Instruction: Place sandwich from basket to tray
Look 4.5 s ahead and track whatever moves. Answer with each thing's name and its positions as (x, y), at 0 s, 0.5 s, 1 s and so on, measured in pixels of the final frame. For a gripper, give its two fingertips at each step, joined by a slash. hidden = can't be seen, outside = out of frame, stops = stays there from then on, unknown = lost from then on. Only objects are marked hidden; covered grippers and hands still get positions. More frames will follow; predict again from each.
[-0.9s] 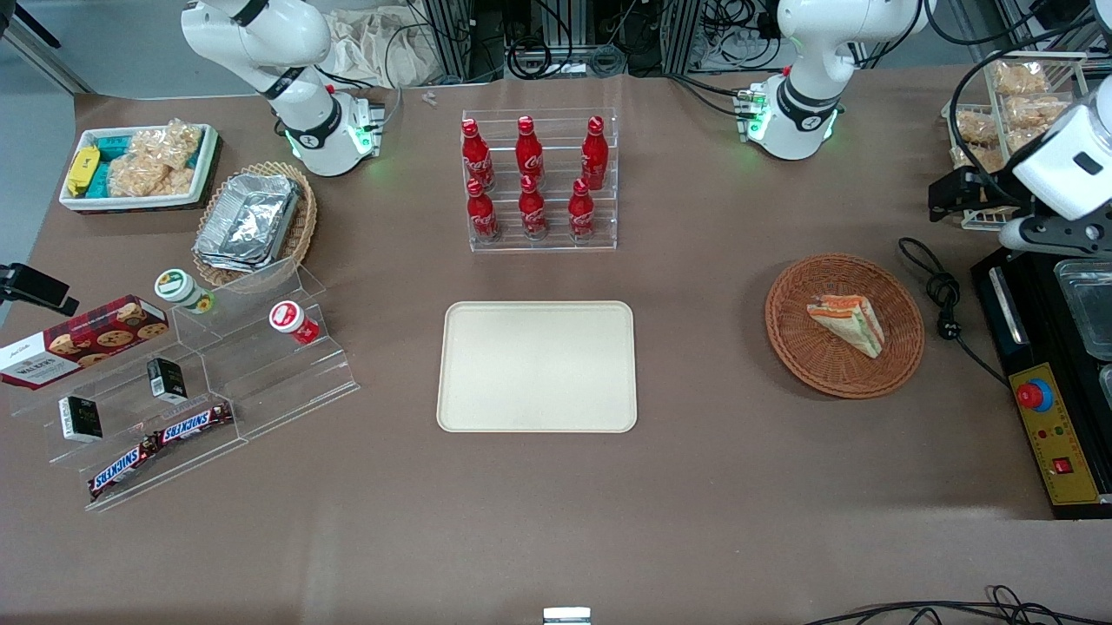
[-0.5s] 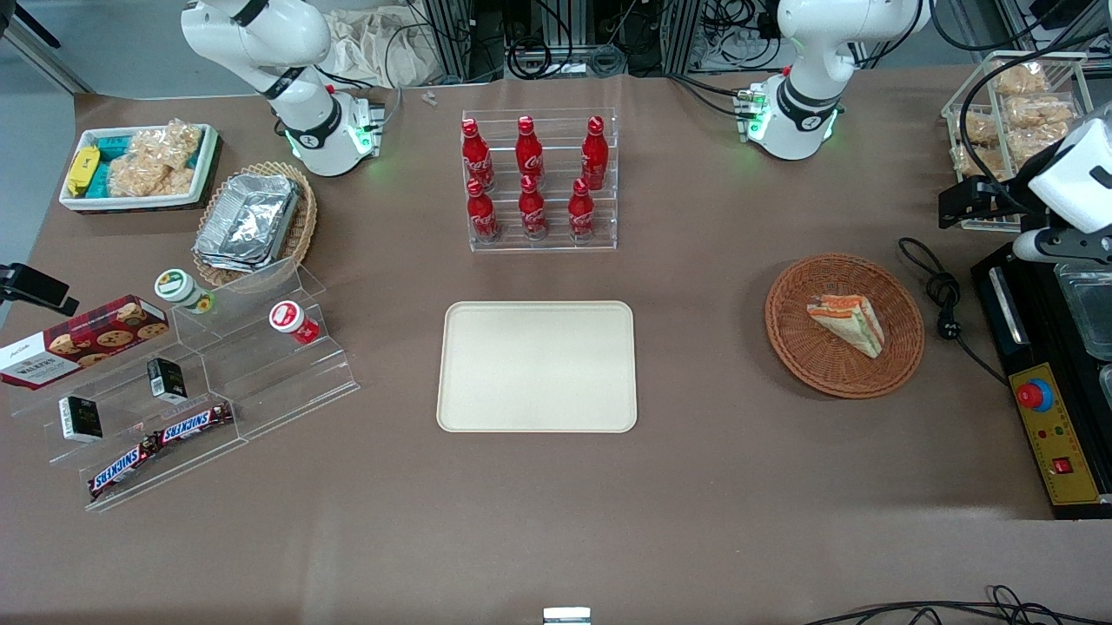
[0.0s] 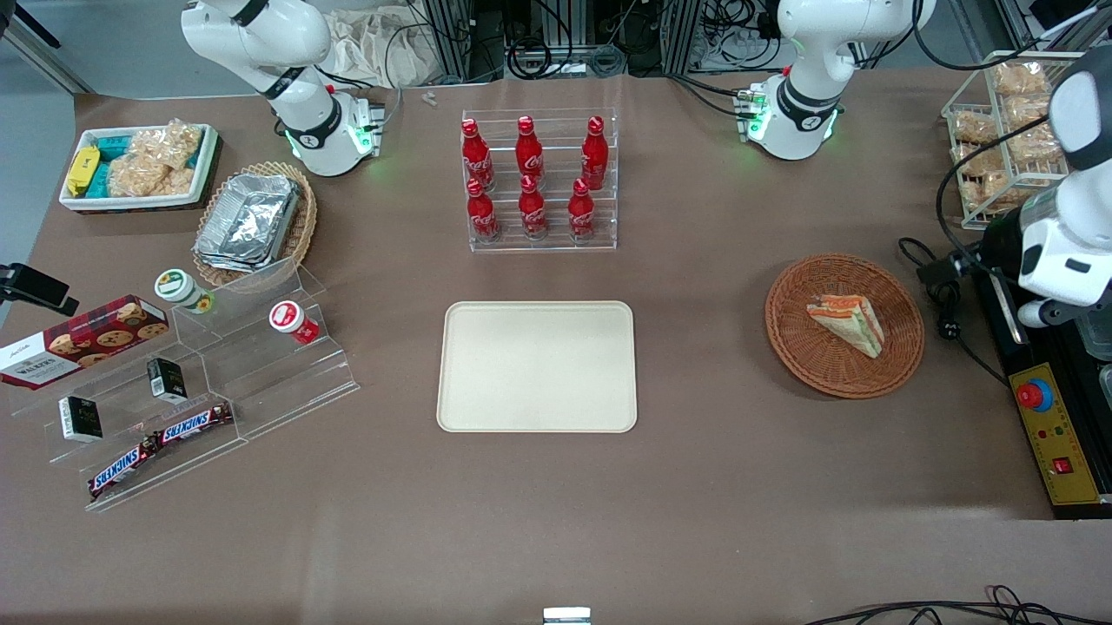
wrapped triangular sandwich: (848, 323) (848, 323) (848, 323) (848, 322) (871, 318) (850, 314) hidden hidden hidden (598, 370)
robot gripper: (1008, 304)/(1008, 283) (917, 324)/(924, 303) (859, 336)/(870, 315) (850, 332)/(860, 315) (873, 326)/(882, 311) (847, 317)/(852, 298) (708, 343)/(720, 335) (656, 364)/(674, 364) (670, 370)/(692, 372) (684, 376)/(710, 380)

